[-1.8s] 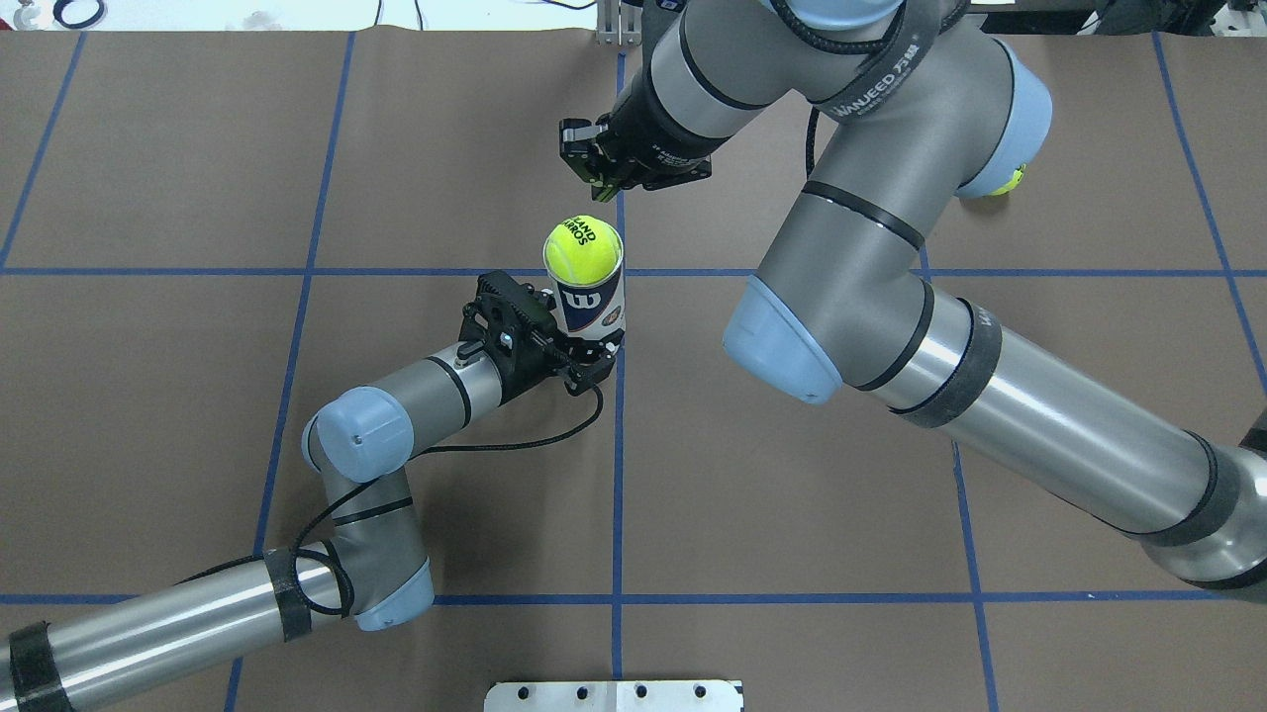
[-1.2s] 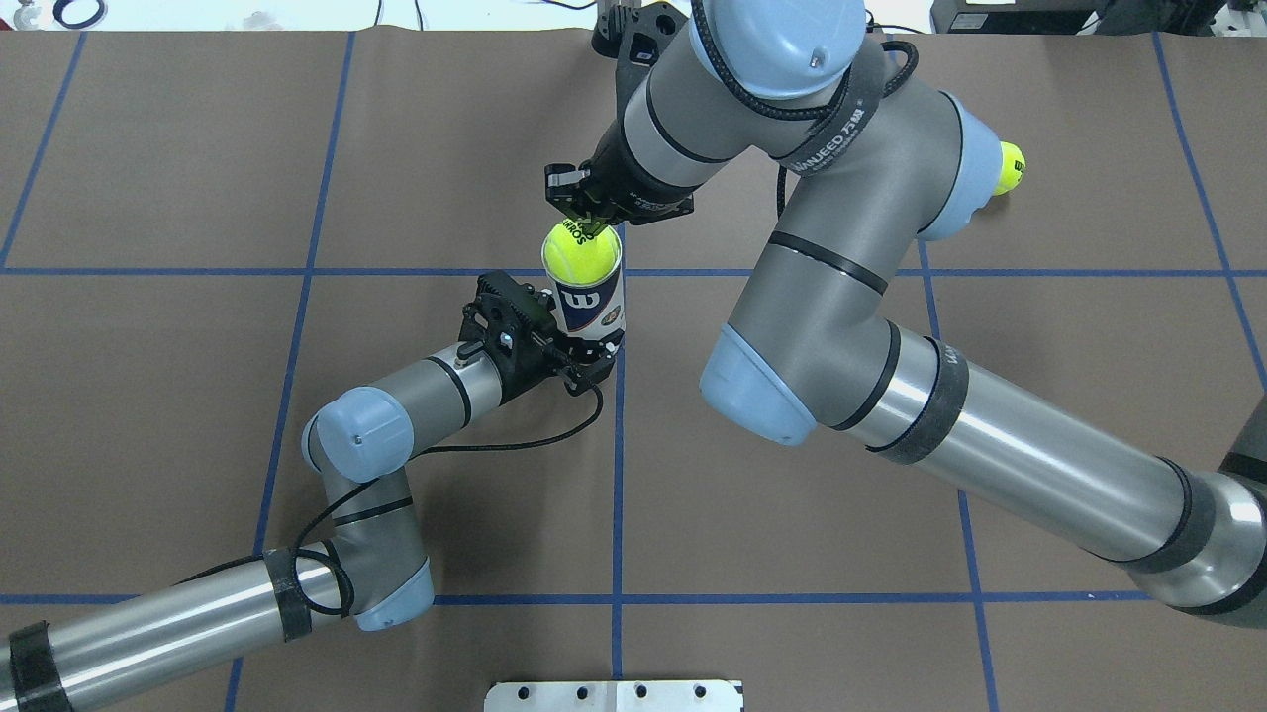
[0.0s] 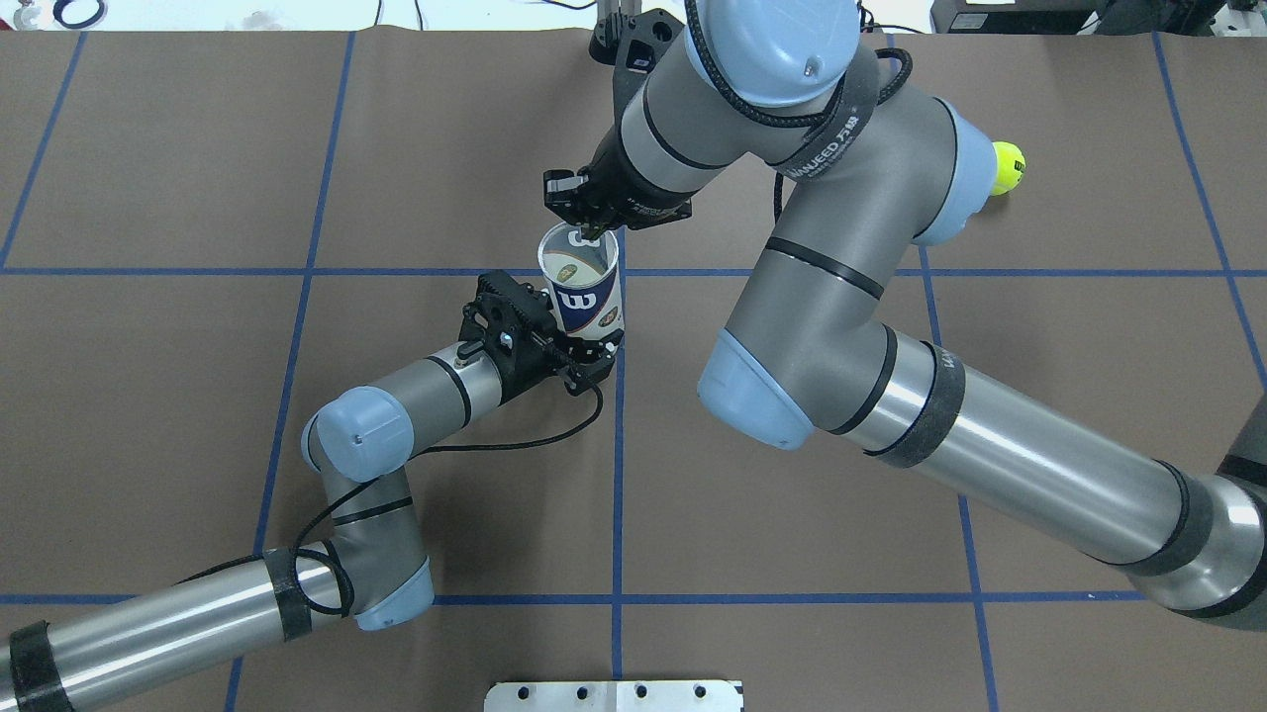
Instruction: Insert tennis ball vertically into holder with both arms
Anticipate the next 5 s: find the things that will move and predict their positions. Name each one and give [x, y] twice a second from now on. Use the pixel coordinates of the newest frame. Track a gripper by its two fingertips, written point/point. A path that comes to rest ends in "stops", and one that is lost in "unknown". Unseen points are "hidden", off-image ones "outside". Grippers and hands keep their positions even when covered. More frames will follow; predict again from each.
robot's right gripper: [586, 232]/[588, 232] [560, 222]/[613, 226] [612, 164]/[701, 179] [831, 99]/[919, 100] [990, 118]/[1064, 102] [1010, 158]/[1075, 140] [993, 164]/[1055, 146] [982, 176]/[1041, 157] [970, 173]/[1029, 153] [961, 175]/[1019, 154] [964, 182]/[1021, 161]

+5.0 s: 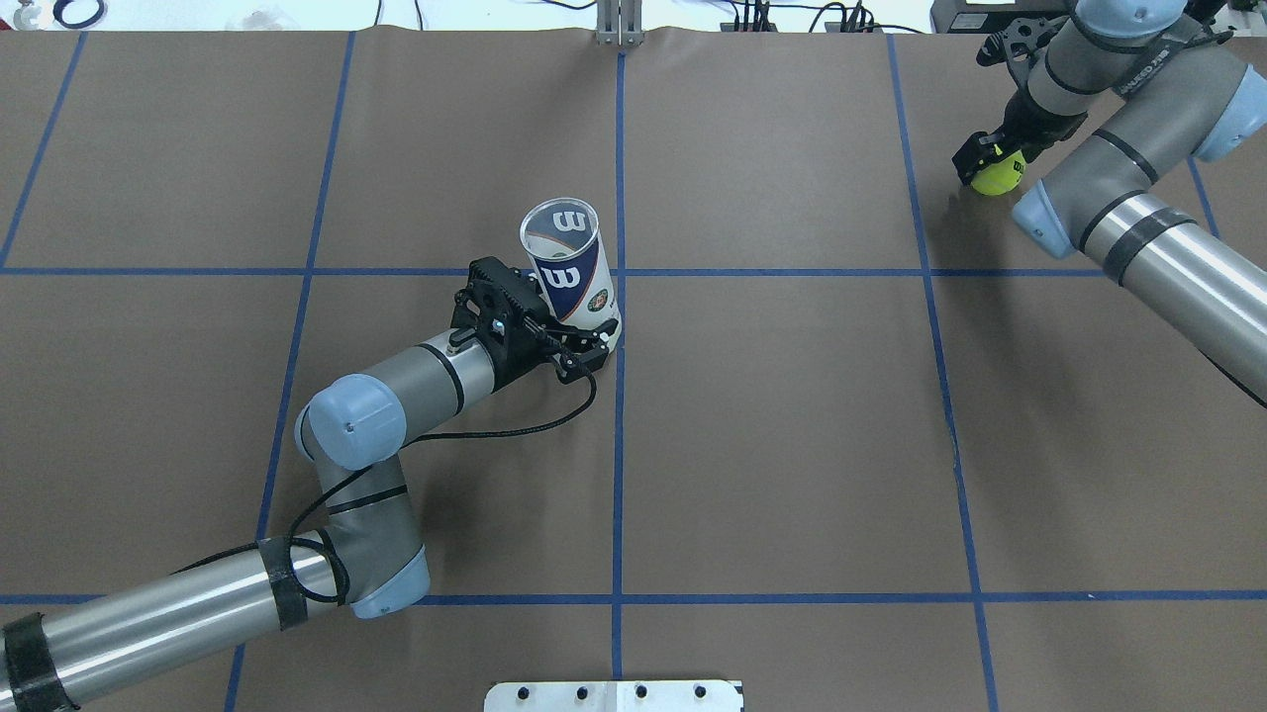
tennis ball can: [572, 275] [570, 274] [569, 273] [580, 276] [591, 280] [602, 283] [598, 279] [598, 279] [592, 283] stops
yellow tennis ball: [996, 168] [988, 145] [974, 122] [868, 108] [762, 93] [657, 79] [585, 120] [575, 159] [589, 177] [587, 194] [584, 210]
robot's right gripper: [964, 182]/[1021, 161] [964, 172]/[1006, 157] [913, 103]/[958, 96] [825, 49]/[874, 54] [746, 51]/[798, 63] [621, 78]/[678, 97] [542, 119]/[604, 138] [537, 156]/[599, 174] [552, 173]/[612, 190] [555, 183]/[615, 199] [546, 207]/[607, 222]

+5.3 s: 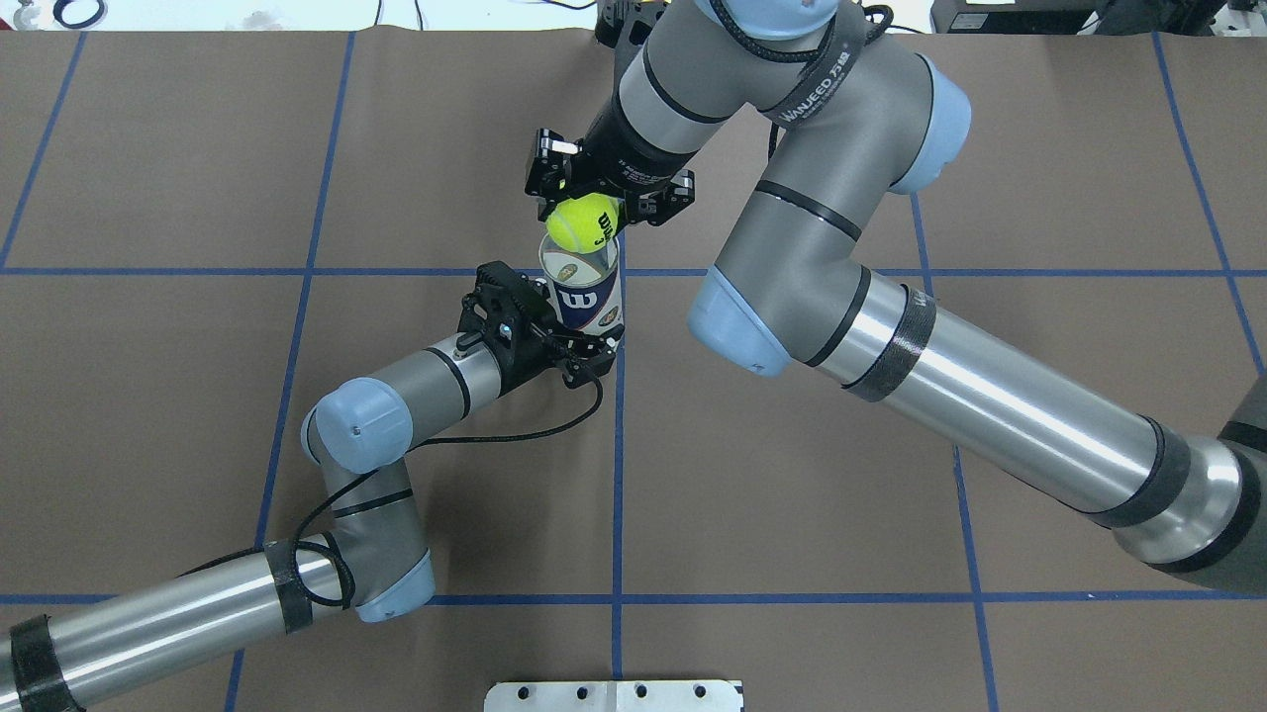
yellow tennis ball: [582, 220] [578, 244] [580, 260] [583, 274] [583, 283] stops
robot's left gripper: [569, 284]/[620, 329] [568, 284]/[619, 328] [567, 282]/[618, 327] [568, 282]/[619, 327] [556, 287]/[606, 332] [511, 308]/[559, 358] [456, 295]/[502, 346] [316, 156]/[380, 188] [209, 131]/[279, 161] [54, 111]/[121, 151] outside
robot's right gripper: [545, 216]/[606, 230] [544, 219]/[618, 236] [538, 222]/[625, 241] [537, 221]/[624, 240] [547, 226]/[634, 244] [572, 222]/[657, 241] [675, 177]/[755, 200] [882, 141]/[955, 151] [1015, 132]/[1087, 135] [1122, 157]/[1192, 152] [1194, 175]/outside

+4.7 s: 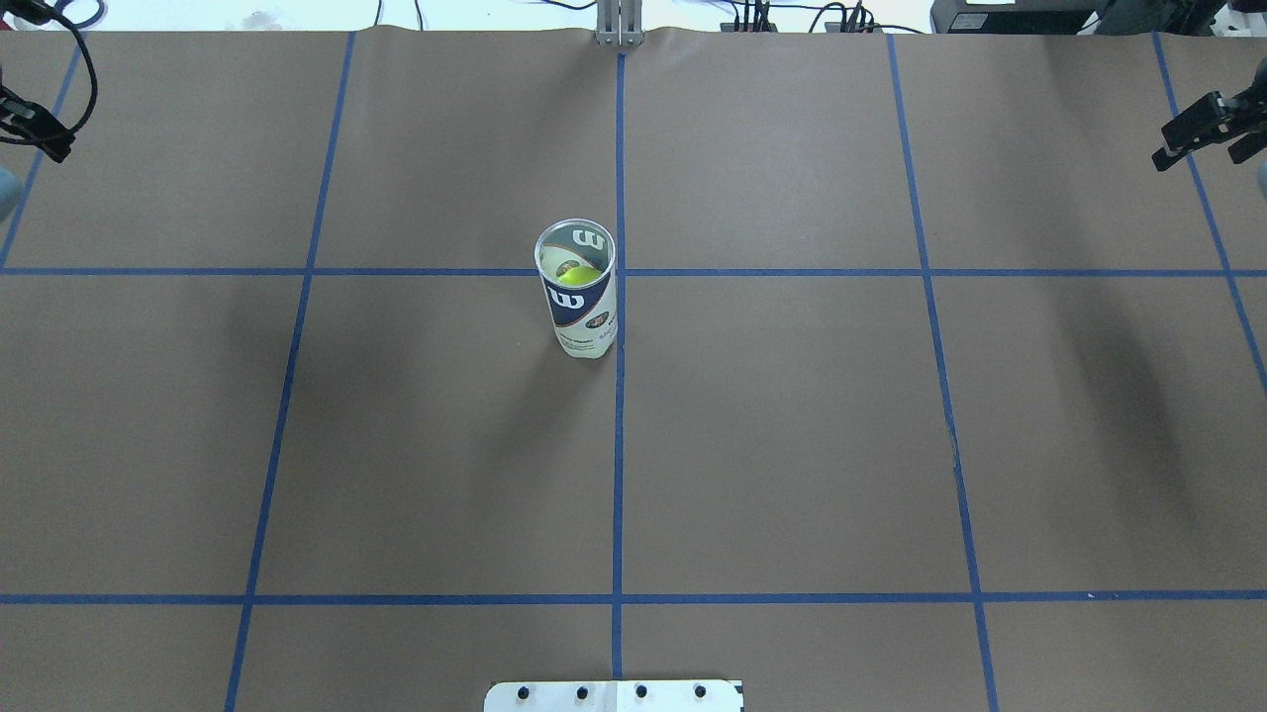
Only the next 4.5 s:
robot's left gripper: outside/[66, 159] outside outside outside outside outside outside outside outside outside
robot's right gripper: [1159, 166]/[1230, 158] [1217, 199]/outside outside outside outside outside outside outside stops

